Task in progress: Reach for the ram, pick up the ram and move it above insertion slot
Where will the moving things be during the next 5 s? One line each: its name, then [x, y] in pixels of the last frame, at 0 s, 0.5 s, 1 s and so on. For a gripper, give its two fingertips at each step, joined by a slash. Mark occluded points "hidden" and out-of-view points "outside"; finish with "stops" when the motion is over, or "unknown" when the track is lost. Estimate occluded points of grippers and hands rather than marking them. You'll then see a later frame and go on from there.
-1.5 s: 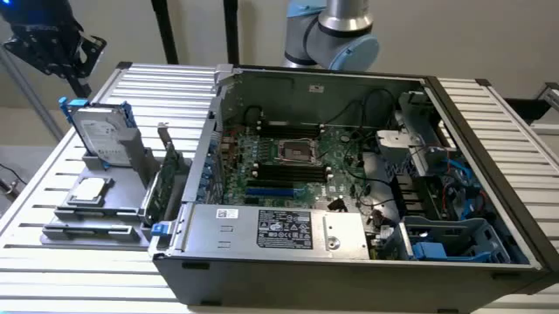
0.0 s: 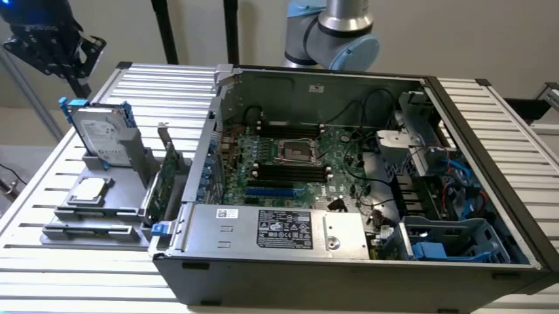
gripper: [84, 93]/[84, 93] [80, 101]/[79, 101] [74, 111]/[74, 111] [68, 121]/[68, 121] [62, 133]/[62, 133] [56, 145]/[55, 145] [56, 151]/[55, 151] stops

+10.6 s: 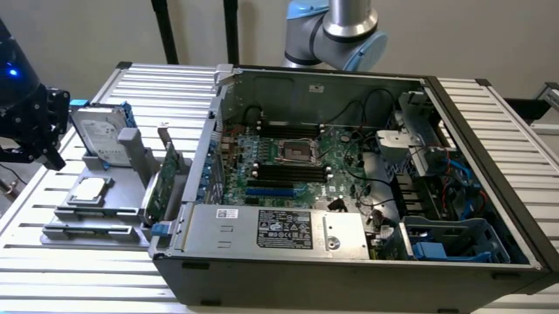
gripper: [57, 164]/[56, 165] [61, 160]/[51, 170] [63, 162]/[49, 176] [63, 167]/[49, 181] [64, 171]/[51, 186] [65, 175]/[52, 189] [66, 178]/[55, 192] [68, 180]/[57, 195] [69, 183]/[59, 198] [69, 187]/[60, 202] [70, 191]/[60, 207]

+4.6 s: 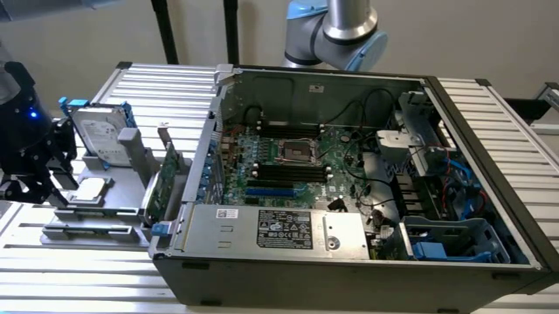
gripper: [69, 188]/[60, 203] [70, 192]/[61, 207] [72, 195]/[63, 210] [74, 197]/[65, 213] [77, 200]/[68, 215] [79, 203]/[70, 218] [81, 206]/[73, 221] [83, 210]/[75, 225] [85, 213]/[77, 228] [86, 216]/[78, 231] [87, 219]/[80, 234]

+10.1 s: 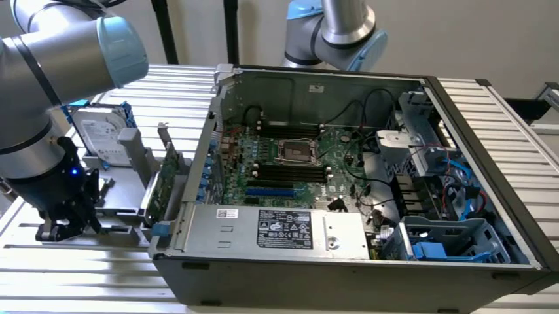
green RAM stick: [89, 231] [89, 231] [89, 231] [89, 231] [87, 229] [82, 224] [77, 219] [73, 214] [68, 206] [63, 197] [62, 185]
gripper: [90, 230]/[90, 232] [90, 230]/[90, 232] [90, 230]/[90, 232] [90, 230]/[90, 232] [90, 229]/[89, 231] [87, 226]/[86, 227] [83, 220]/[83, 222] [78, 213]/[77, 214] [72, 203]/[71, 205] [68, 193]/[66, 194] [67, 181]/[65, 183]

